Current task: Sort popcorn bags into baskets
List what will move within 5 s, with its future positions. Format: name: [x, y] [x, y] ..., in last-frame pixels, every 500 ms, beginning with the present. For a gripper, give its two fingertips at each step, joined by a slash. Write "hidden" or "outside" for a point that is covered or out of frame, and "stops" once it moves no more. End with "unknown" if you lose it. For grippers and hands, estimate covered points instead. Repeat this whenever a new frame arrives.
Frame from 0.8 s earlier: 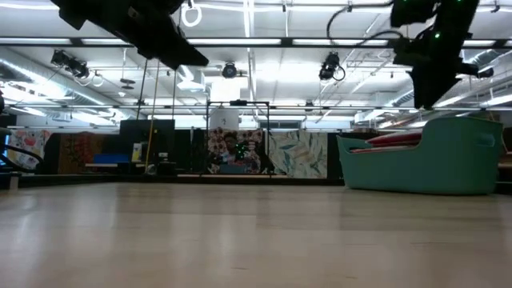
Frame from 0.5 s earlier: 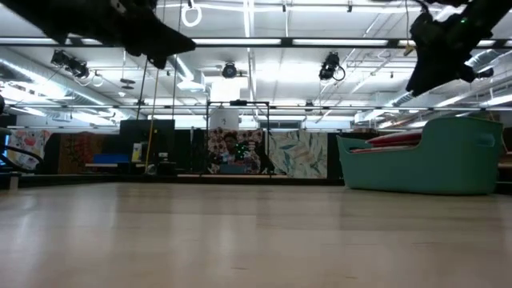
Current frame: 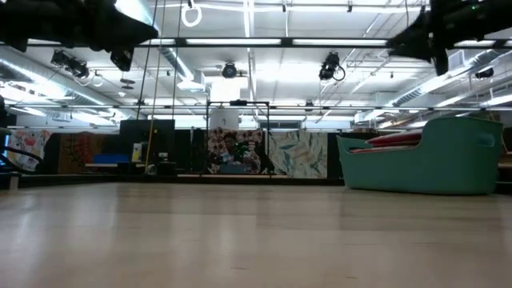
robot's left gripper: [159, 35]/[158, 34] [138, 20]/[137, 19] [131, 40]/[130, 39] [133, 42]/[133, 41] [135, 47]/[134, 46] [134, 47]/[134, 47] [134, 54]/[134, 53] stops
robot's right gripper: [385, 48]/[387, 56] [375, 53]/[376, 57] [385, 40]/[385, 41] [391, 49]/[390, 49] [389, 69]/[388, 72] [388, 87]/[388, 91] [386, 92]/[386, 95] stops

